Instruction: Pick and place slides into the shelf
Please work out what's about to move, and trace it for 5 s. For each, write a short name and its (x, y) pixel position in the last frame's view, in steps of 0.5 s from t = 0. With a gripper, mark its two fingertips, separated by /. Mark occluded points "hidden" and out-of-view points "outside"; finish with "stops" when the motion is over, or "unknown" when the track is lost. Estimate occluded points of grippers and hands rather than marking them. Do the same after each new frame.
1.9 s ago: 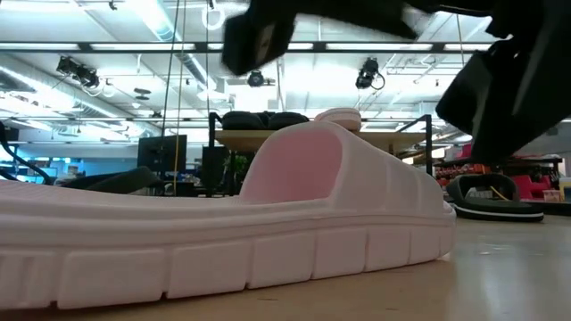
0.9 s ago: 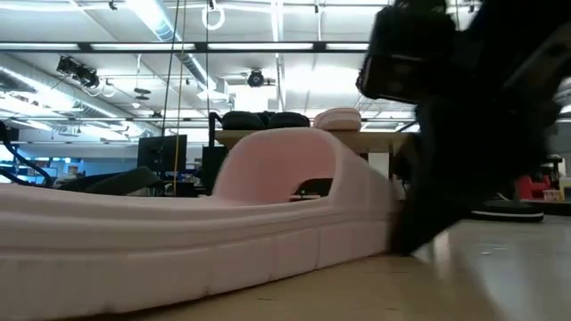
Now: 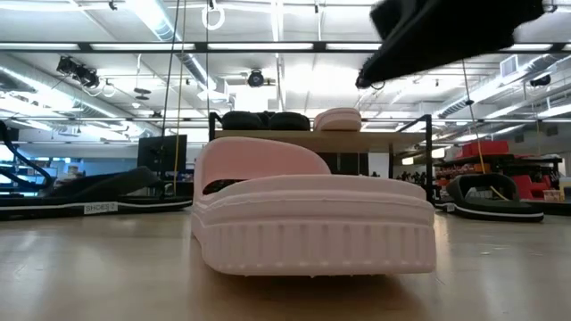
pink slide sandal: (308, 214) (308, 214) (308, 214) (300, 209) (290, 203) (335, 107) (388, 18) (388, 51) (387, 84) (386, 118) (374, 119)
robot's right gripper: (363, 81)/(363, 81) (335, 104)/(323, 102) (308, 141)/(290, 135) (286, 166)/(274, 157) (272, 168)/(269, 165) (288, 103)/(288, 103) (381, 20)/(382, 20) (406, 67)/(406, 67) (390, 98)/(391, 97) (382, 108)/(382, 108) (373, 118)/(373, 117)

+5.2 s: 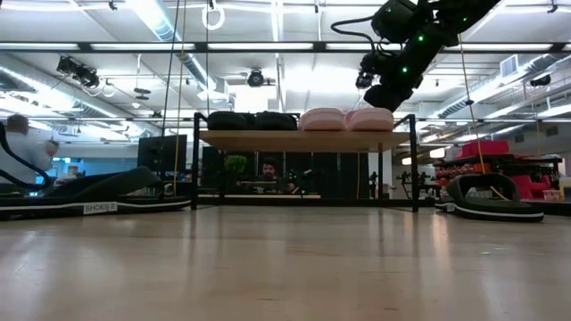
black flip-flop with white stripe: (96, 196) (96, 196) (96, 196) (96, 196) (94, 197) (90, 197) (89, 197) (89, 197) (166, 156) (217, 143) (227, 171)
robot's left gripper: outside outside outside (108, 101)/(110, 102) (106, 172)/(117, 191) (111, 180)/(119, 196) (117, 181)/(124, 196) (114, 191)/(116, 196) (210, 131)/(211, 131) (254, 118)/(254, 118) (258, 157)/(259, 157)
robot's right gripper: (372, 119)/(375, 117) (382, 95)/(389, 91) (412, 17)/(410, 28) outside/(457, 8) (457, 15)/(446, 26) stops

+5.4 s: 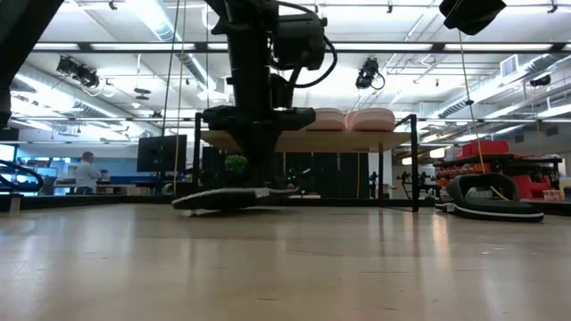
black flip-flop with white stripe: (236, 193) (235, 199) (235, 199) (232, 198) (225, 198) (221, 198) (221, 198) (221, 198) (221, 198) (223, 198) (232, 198)
robot's left gripper: (259, 167)/(269, 168) (263, 168)/(279, 168) (328, 177)/(329, 177) (309, 194)/(309, 194) (269, 196)/(270, 197) (276, 195)/(276, 195) (287, 195)/(287, 195) (200, 145)/(200, 145) (131, 191)/(131, 191) (145, 218)/(145, 218) (175, 215)/(176, 215)

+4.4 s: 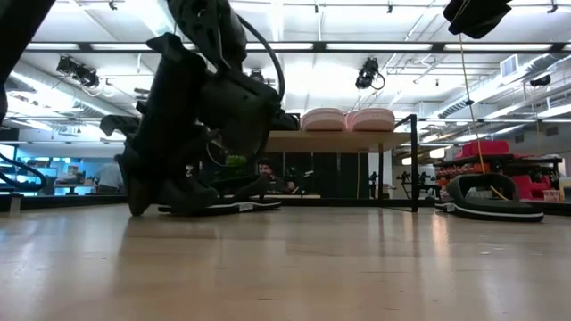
black flip-flop with white stripe: (221, 198) (230, 198) (238, 197) (239, 197) (242, 197) (245, 196) stops
robot's left gripper: (140, 219)/(141, 219) (174, 215)/(174, 216) (202, 205)/(202, 205) (235, 202)/(235, 203) (237, 203)/(237, 203) (246, 196)/(247, 196) (283, 95)/(285, 95) (310, 52)/(312, 51) stops
robot's right gripper: (462, 20)/(452, 32) (461, 21)/(451, 32) (461, 21)/(451, 32) (461, 21)/(451, 32) (461, 21)/(451, 32) (477, 24)/(466, 37) (536, 148)/(533, 150) (494, 153)/(501, 151) (492, 161)/(504, 153) (479, 167)/(492, 160) (486, 176)/(499, 168)

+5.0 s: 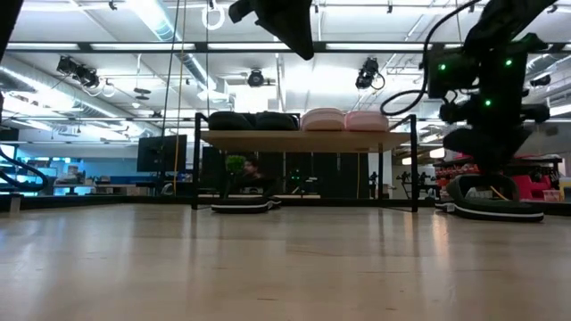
black flip-flop with white stripe: (489, 200) (489, 200) (507, 192) (504, 183) (471, 173) (396, 181) (383, 192) (385, 198) (387, 202) stops
robot's left gripper: (310, 55)/(311, 55) (310, 55)/(312, 55) (311, 53)/(312, 53) (320, 36)/(320, 36) (316, 1)/(317, 0) outside outside outside outside outside outside
robot's right gripper: (486, 176)/(499, 168) (485, 187)/(492, 181) (499, 180)/(500, 179) (518, 168)/(518, 168) (424, 128)/(424, 128) (351, 154)/(351, 154) (347, 167)/(349, 168) (342, 160)/(348, 161) (433, 99)/(430, 108) (474, 192)/(474, 193) (442, 208)/(442, 208)

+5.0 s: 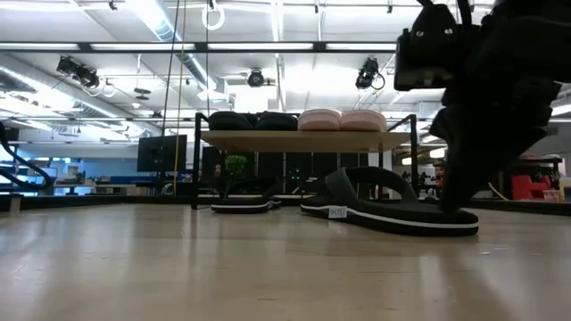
black flip-flop with white stripe: (389, 206) (363, 203) (330, 199) (319, 198) stops
robot's left gripper: outside outside outside outside outside outside outside (140, 32)/(141, 28) outside (210, 22)/(210, 18) outside
robot's right gripper: (442, 208)/(442, 208) (387, 222)/(387, 222) (343, 208)/(343, 208) (321, 199)/(321, 199) (302, 185)/(302, 185) (347, 179)/(346, 179) (450, 29)/(449, 30) outside outside outside outside

